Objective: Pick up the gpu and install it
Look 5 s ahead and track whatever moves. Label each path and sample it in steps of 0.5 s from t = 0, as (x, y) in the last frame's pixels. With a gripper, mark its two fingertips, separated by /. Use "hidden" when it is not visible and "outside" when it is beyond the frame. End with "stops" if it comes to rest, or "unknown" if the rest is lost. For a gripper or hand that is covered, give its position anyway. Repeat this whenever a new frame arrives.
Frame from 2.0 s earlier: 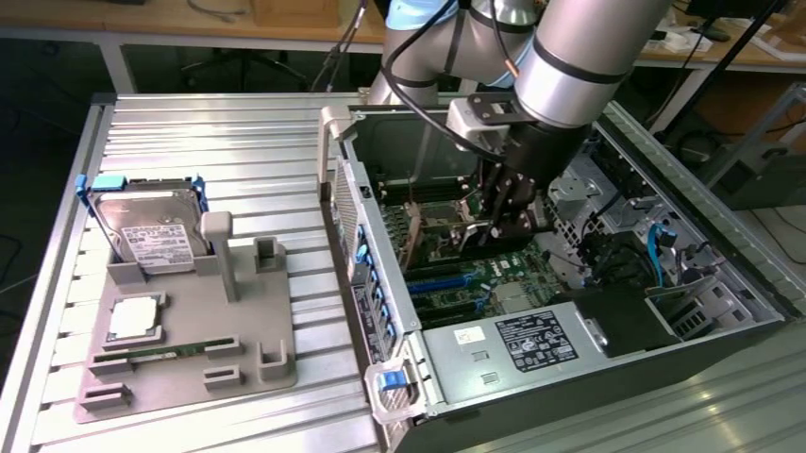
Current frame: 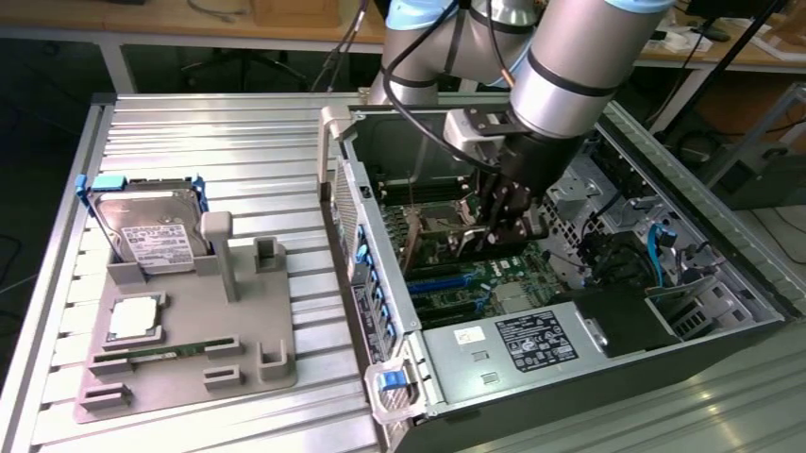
graphics card: (462, 244) (462, 245) (462, 246) (461, 247) (461, 247) (459, 249) (457, 252) (453, 254) (444, 259) (438, 263) (436, 265)
gripper: (480, 233)/(485, 245) (479, 235)/(484, 246) (479, 236)/(484, 247) (478, 236)/(483, 248) (478, 236)/(483, 248) (478, 237)/(483, 248) (476, 240)/(481, 252) (472, 244)/(477, 255) (465, 247)/(469, 258) (456, 251)/(460, 263) (452, 254)/(456, 266)

